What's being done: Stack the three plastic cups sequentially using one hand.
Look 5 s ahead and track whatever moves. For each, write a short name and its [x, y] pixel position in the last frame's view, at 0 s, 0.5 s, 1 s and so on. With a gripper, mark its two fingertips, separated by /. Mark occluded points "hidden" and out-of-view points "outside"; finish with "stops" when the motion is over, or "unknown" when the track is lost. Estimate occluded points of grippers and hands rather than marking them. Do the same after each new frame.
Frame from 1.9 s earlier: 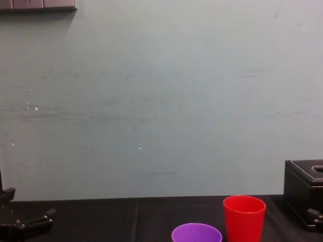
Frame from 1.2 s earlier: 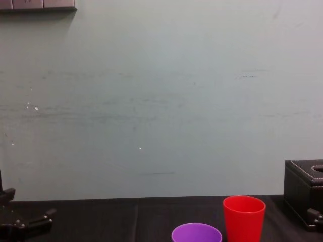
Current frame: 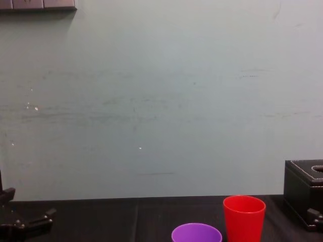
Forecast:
right gripper: [309, 215]/[322, 203] [310, 206]/[322, 195] outside outside outside outside outside outside outside outside outside

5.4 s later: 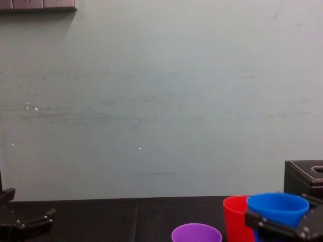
blue plastic cup: [277, 224] [264, 200] [251, 176] [246, 175] [245, 179] [245, 185] [244, 196] [244, 203] [244, 208] [244, 209] [244, 212]
right gripper: [247, 218]/[291, 203] [237, 189]/[277, 178] [226, 159]/[263, 153] [222, 158]/[257, 153] [221, 163]/[255, 157] [221, 170]/[255, 163] [221, 182]/[254, 173] [221, 190]/[254, 181] [220, 195]/[254, 185] [221, 195]/[256, 184] [226, 193]/[261, 180]

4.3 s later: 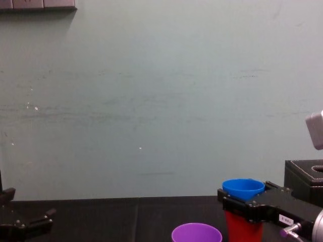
blue plastic cup: [244, 208] [244, 211] [245, 214] [245, 217] stops
right gripper: [220, 195]/[254, 185] [224, 194]/[259, 181] [228, 192]/[264, 178] [233, 191]/[270, 174] [232, 241]/[268, 220] outside outside outside [180, 241]/[214, 231] [173, 241]/[208, 229] [171, 241]/[205, 229]

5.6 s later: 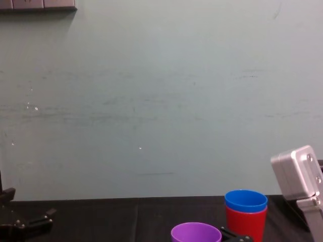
purple plastic cup: [196, 238] [208, 228] [217, 184] [232, 161] [244, 162] [246, 168] [245, 172] [246, 175] [245, 180] [245, 187] [245, 193]
right gripper: [172, 241]/[204, 230] [182, 229]/[220, 214] [191, 169]/[228, 159] [209, 146]/[244, 140] [220, 147]/[256, 141] [223, 153]/[258, 147] [222, 157]/[257, 152] [222, 160]/[257, 155] [222, 165]/[257, 160] [222, 173]/[256, 166] [222, 179]/[256, 172]

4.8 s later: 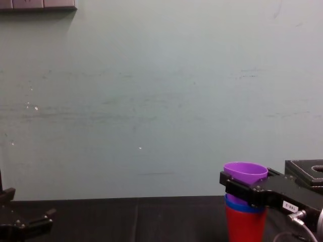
purple plastic cup: [245, 192] [245, 195] [247, 200] [247, 206] [246, 211] stops
right gripper: [222, 177]/[256, 171] [223, 180]/[256, 174] [224, 186]/[258, 178] [222, 187]/[256, 178] [225, 186]/[261, 176] [250, 176]/[289, 166] [269, 178]/[308, 167] [281, 198]/[314, 186] [293, 218]/[319, 205] [300, 230]/[322, 217] [300, 229]/[322, 216]

